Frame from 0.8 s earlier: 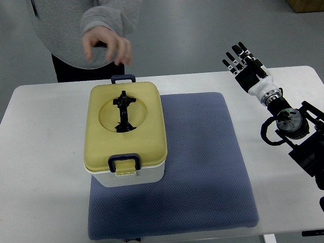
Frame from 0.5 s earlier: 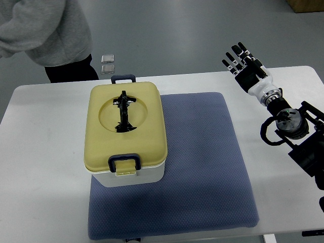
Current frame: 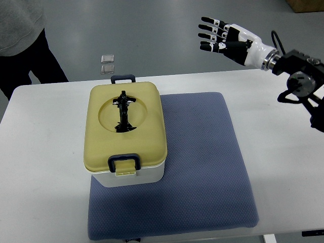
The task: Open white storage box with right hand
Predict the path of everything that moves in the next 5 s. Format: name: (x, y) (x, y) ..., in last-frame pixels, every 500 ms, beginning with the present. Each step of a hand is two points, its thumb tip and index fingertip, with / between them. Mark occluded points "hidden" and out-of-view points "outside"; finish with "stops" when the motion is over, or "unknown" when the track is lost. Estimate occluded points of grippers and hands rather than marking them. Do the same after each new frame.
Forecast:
yellow box lid with black handle: (126, 126) (126, 126) (126, 126) (126, 126) (126, 126) (126, 126) (126, 126) (125, 125) (130, 109) (172, 77) (263, 88)
black and white robot hand (right): (200, 47)/(202, 19) (172, 45)/(148, 2) (162, 70)/(132, 29) (151, 96)/(116, 56) (142, 113)/(104, 75) (134, 118)/(95, 79) (129, 119)/(95, 88) (127, 111)/(105, 100) (134, 84)/(120, 83) (182, 48)/(170, 47) (263, 67)/(251, 66)

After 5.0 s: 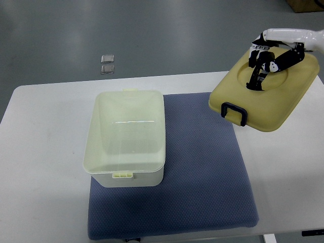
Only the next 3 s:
yellow box lid with black handle: (264, 88) (241, 137) (215, 144) (213, 144) (211, 153) stops
black and white robot hand (right): (263, 67)/(252, 66) (246, 118)/(236, 119) (214, 126)/(204, 125) (204, 127)/(193, 128) (214, 140)/(185, 108) (233, 80)/(225, 42) (260, 48)/(253, 29)

